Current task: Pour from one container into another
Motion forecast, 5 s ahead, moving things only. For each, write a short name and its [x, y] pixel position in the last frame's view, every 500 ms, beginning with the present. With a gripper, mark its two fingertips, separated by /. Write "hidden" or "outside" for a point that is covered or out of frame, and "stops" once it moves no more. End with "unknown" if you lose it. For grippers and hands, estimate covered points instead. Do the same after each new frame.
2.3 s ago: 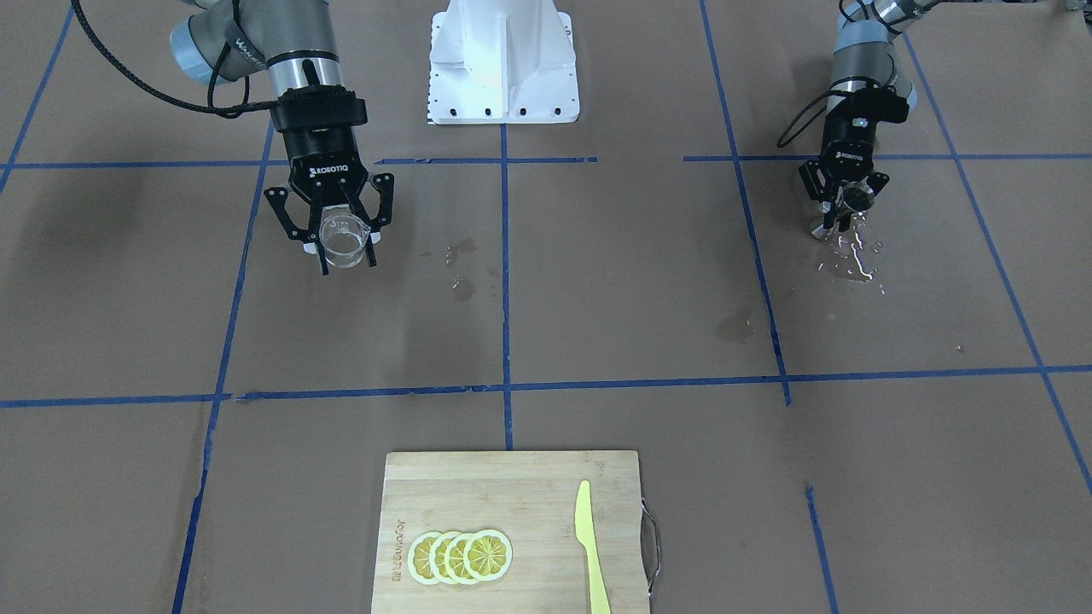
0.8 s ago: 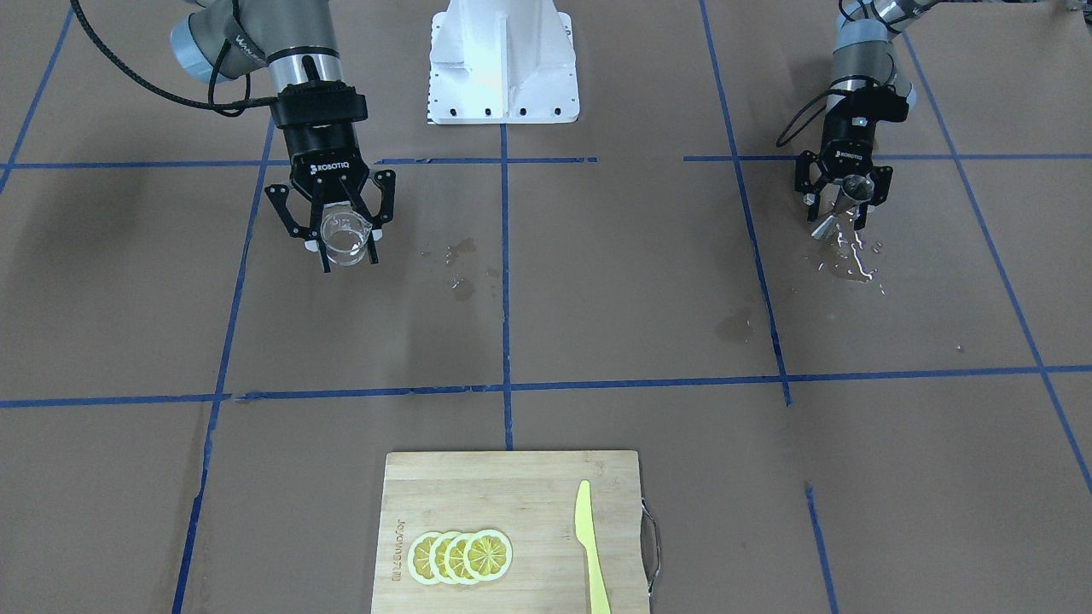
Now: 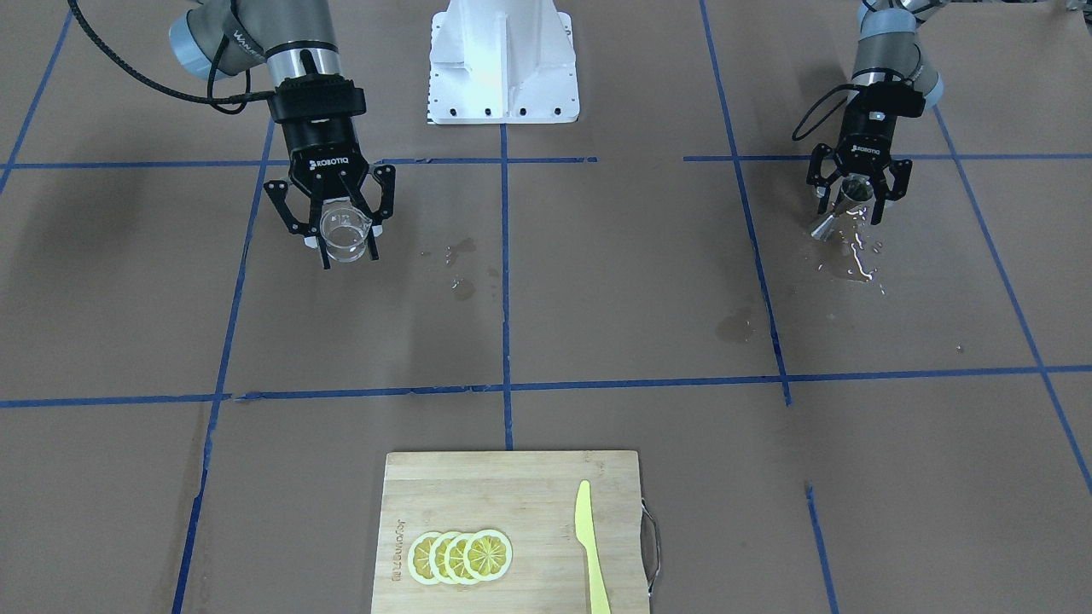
clear glass cup: [345, 232] [345, 232] [345, 232] [345, 232] [347, 231] [349, 229] [345, 232] [337, 236] [329, 241] [248, 260] [212, 267]
robot's left gripper: [873, 225]/[823, 215] [869, 226]/[821, 213] [886, 209]/[837, 193] [873, 199]/[828, 180] [899, 191]/[855, 171] [971, 193]/[921, 175] outside/[1032, 246] outside outside outside/[1072, 215] outside/[1069, 217]
robot's right gripper: [367, 267]/[324, 275] [367, 266]/[324, 274] [367, 267]/[325, 275] [368, 267]/[325, 275] [370, 265]/[327, 274] [372, 264]/[330, 272] [374, 264]/[332, 273] [375, 263]/[333, 273] [347, 278]/[307, 286] [267, 294]/[229, 300] [215, 312]/[182, 316]

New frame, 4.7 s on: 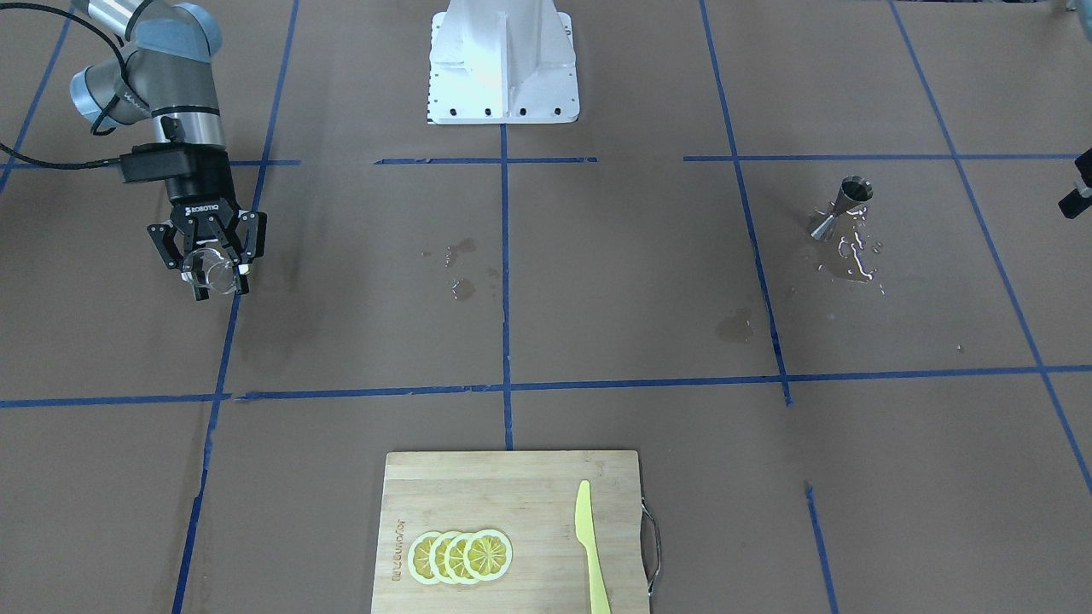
robot's left gripper: outside/[1070, 212] outside/[1064, 218] outside/[1047, 220] outside/[1038, 220] stops
robot's right gripper: [240, 301]/[203, 306] [220, 306]/[187, 310] [234, 292]/[201, 295] [233, 293]/[200, 296] [234, 294]/[201, 297] [250, 284]/[190, 289] [255, 265]/[194, 274] [224, 214]/[163, 230] [164, 203]/[106, 223] outside outside

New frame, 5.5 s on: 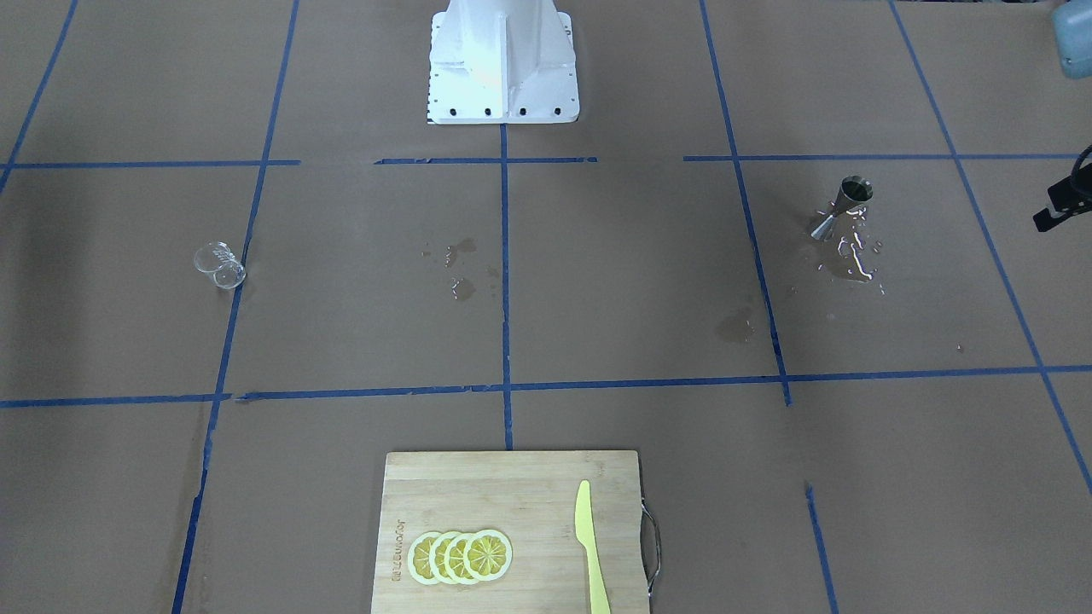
robot's left gripper: outside/[1079, 227] outside outside outside outside outside outside outside outside stops

